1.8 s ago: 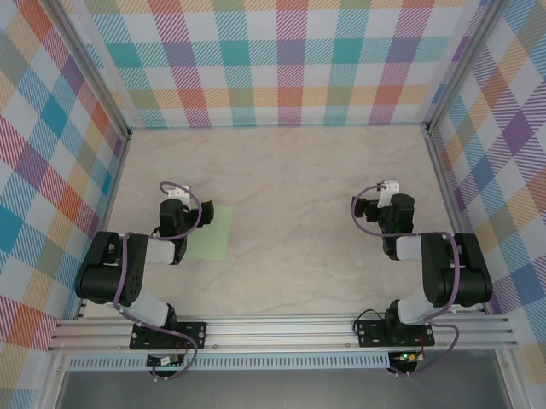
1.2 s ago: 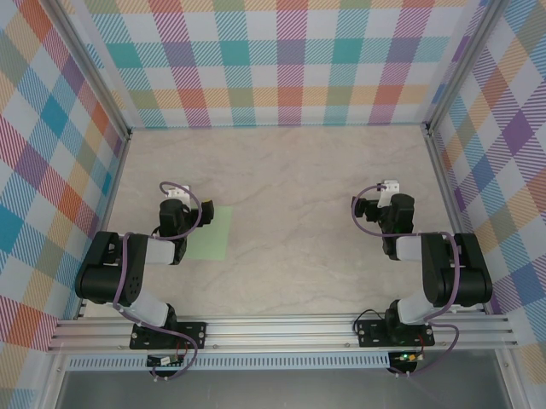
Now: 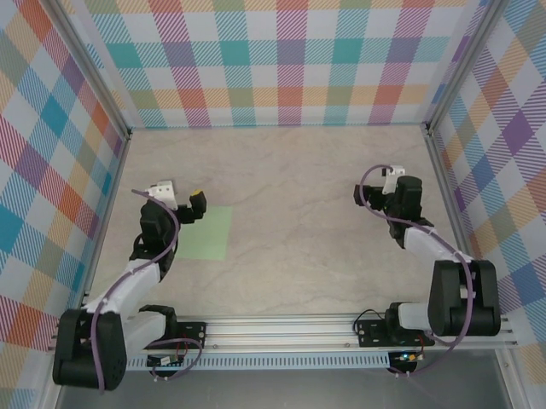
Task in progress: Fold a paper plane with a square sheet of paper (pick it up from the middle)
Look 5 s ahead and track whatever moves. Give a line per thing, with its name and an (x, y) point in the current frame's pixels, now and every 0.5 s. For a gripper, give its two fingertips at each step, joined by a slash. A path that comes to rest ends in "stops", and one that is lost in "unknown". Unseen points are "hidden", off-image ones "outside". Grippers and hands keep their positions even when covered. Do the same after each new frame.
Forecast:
light green paper sheet: (198, 232) (198, 232) (198, 232) (210, 233) (224, 233) (236, 234) (239, 234) (241, 233) (263, 238) (286, 244) (286, 244)
robot's left gripper: (167, 194)/(197, 191) (160, 192)/(187, 179) (187, 224)/(211, 209) (194, 243)/(216, 227) (231, 241)/(255, 229) (225, 237)/(251, 224) (185, 259)/(211, 243) (181, 261)/(207, 245) (200, 260)/(226, 247) (213, 253)/(239, 242) (207, 246)/(233, 236)
robot's right gripper: (360, 187)/(388, 187) (347, 195)/(368, 206) (325, 209)/(341, 221) (321, 219)/(338, 232) (321, 228)/(340, 242) (296, 216)/(314, 226) (230, 210)/(249, 213) (224, 216)/(244, 218) (275, 223)/(293, 230) (279, 219)/(296, 224) (287, 223)/(305, 228)

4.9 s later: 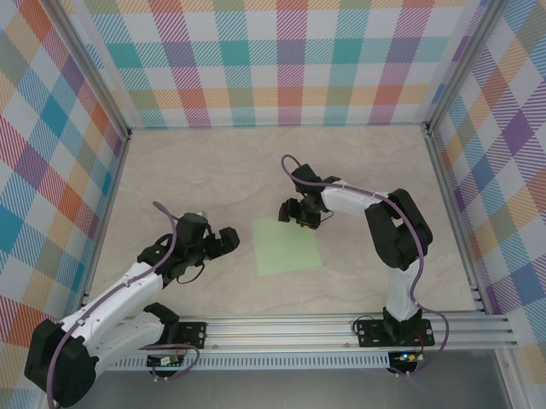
robot's right gripper: (284, 221)/(301, 225) (288, 222)/(313, 226) (289, 245)/(315, 250) (290, 250)/(315, 253) (290, 250)/(316, 249) (286, 240)/(314, 239) (270, 235)/(299, 235) (273, 241)/(302, 240) (274, 242)/(302, 242) (277, 241)/(300, 241) (280, 241)/(297, 241)

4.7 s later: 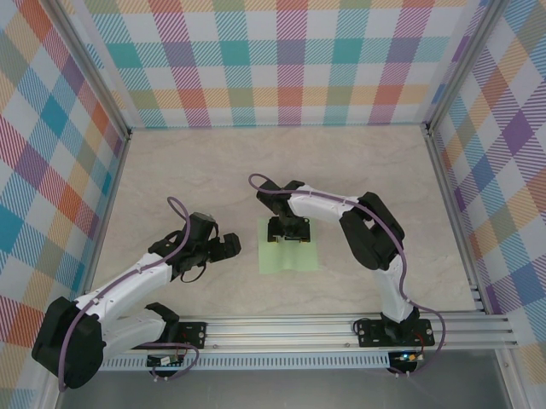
light green paper sheet: (288, 244) (289, 243) (276, 230) (278, 237) (283, 240) stops
robot's left gripper: (207, 252)/(234, 244) (206, 251)/(234, 244) (206, 249)/(234, 242) (221, 246)/(246, 237) (237, 241)/(255, 234) (246, 239)/(261, 234) (245, 238)/(260, 233) (245, 239)/(260, 233) (247, 238)/(258, 234) (266, 233)/(268, 233) (279, 237)/(279, 237)
robot's right gripper: (278, 241)/(299, 241) (284, 241)/(295, 240) (275, 225)/(283, 227) (280, 231)/(290, 237) (291, 236)/(303, 243) (296, 237)/(311, 245) stops

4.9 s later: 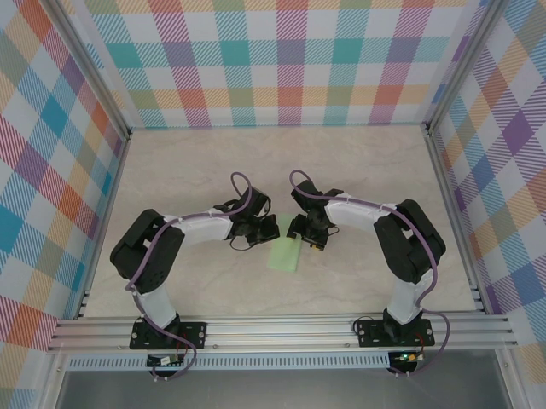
robot's right gripper: (294, 238)/(312, 245) (294, 238)/(312, 245) (295, 231)/(308, 236) (290, 240)/(290, 240) (293, 242)/(293, 242) (296, 249)/(296, 249) (296, 246)/(296, 246) (295, 253)/(295, 253) (292, 253)/(293, 253) (295, 258)/(295, 258) (292, 262)/(293, 262)

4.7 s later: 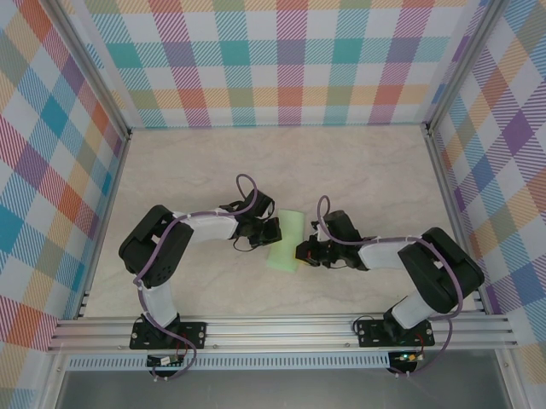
robot's right gripper: (293, 257)/(294, 257) (293, 263)/(293, 263) (292, 266)/(292, 266) (292, 269)/(293, 269) (293, 269)/(293, 269) (292, 248)/(292, 248) (295, 252)/(295, 253) (294, 240)/(294, 240) (296, 243)/(296, 243) (297, 233)/(297, 233) (298, 231)/(298, 231)

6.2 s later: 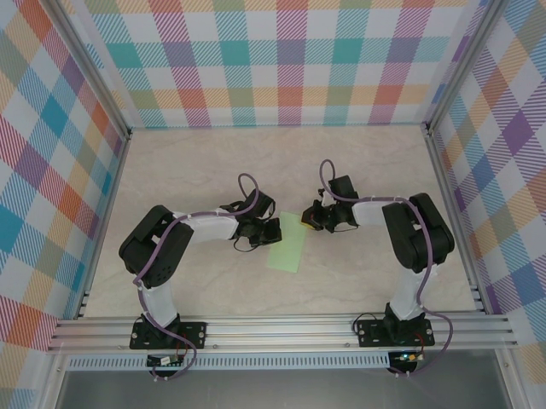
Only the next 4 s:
robot's left gripper: (279, 239)/(279, 239) (279, 239)/(279, 239) (278, 239)/(279, 239) (278, 239)/(279, 239) (278, 239)/(279, 239) (276, 241)/(276, 241) (276, 241)/(276, 241) (276, 239)/(277, 239) (269, 230)/(274, 229)
robot's right gripper: (301, 221)/(301, 221) (302, 215)/(302, 216) (302, 217)/(302, 217) (302, 213)/(303, 214) (303, 215)/(303, 215) (299, 225)/(300, 225) (288, 261)/(289, 262) (291, 266)/(292, 267) (290, 267)/(292, 268)

